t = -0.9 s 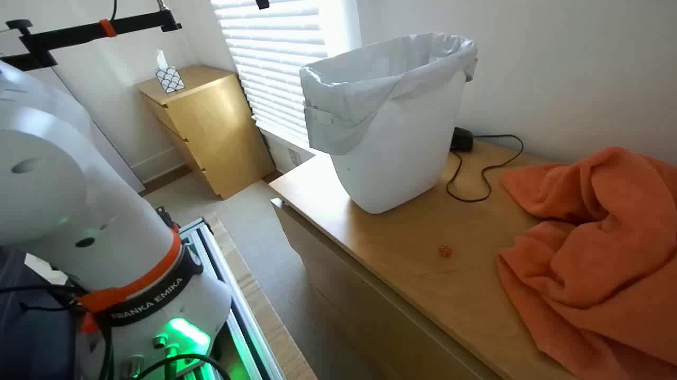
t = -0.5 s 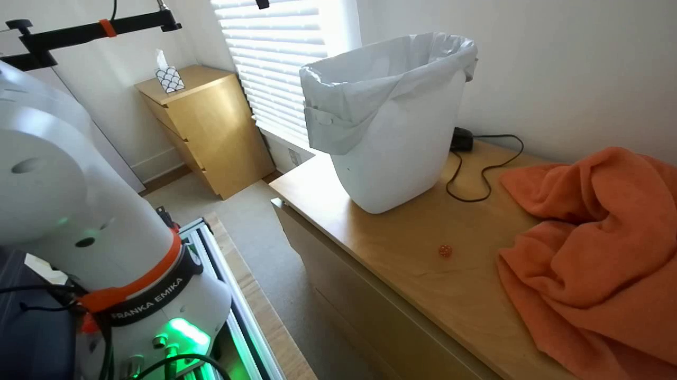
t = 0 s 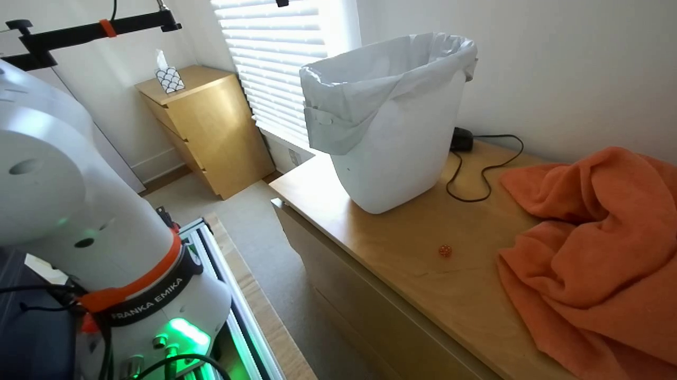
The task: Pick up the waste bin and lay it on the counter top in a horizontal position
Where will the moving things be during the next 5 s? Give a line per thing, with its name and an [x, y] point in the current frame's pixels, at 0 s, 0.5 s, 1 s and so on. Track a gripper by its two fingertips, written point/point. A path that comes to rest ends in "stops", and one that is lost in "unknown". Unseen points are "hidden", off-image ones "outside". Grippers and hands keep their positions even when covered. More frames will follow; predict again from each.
gripper: outside/[286, 6] [348, 17]/[325, 21] [378, 31]/[350, 25] [365, 42]/[341, 30] [368, 56]/[344, 44] [380, 69]/[356, 53] [378, 74]/[362, 62] [374, 72]/[371, 69] [374, 69]/[371, 66] [370, 63]/[367, 59] [378, 62]/[375, 57]

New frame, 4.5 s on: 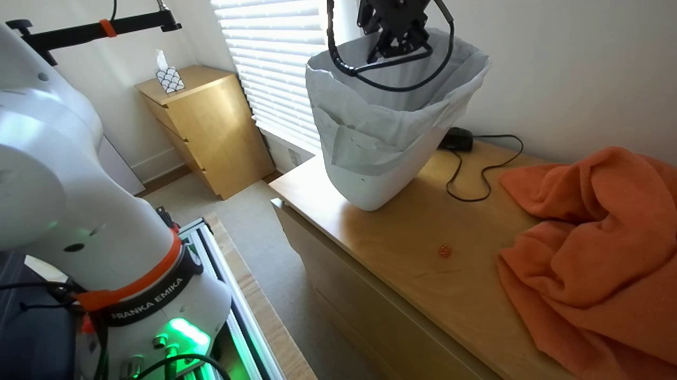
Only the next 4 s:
white waste bin with liner: [390, 114] [392, 113] [394, 112] [390, 119] [370, 139] stops
gripper: [370, 63]/[367, 59] [378, 61]/[375, 57] [379, 61]/[377, 56] [383, 62]/[381, 56] [386, 70]/[384, 65] [400, 90]/[394, 71] [417, 87]/[400, 42] [430, 75]/[407, 28] [442, 67]/[413, 22]

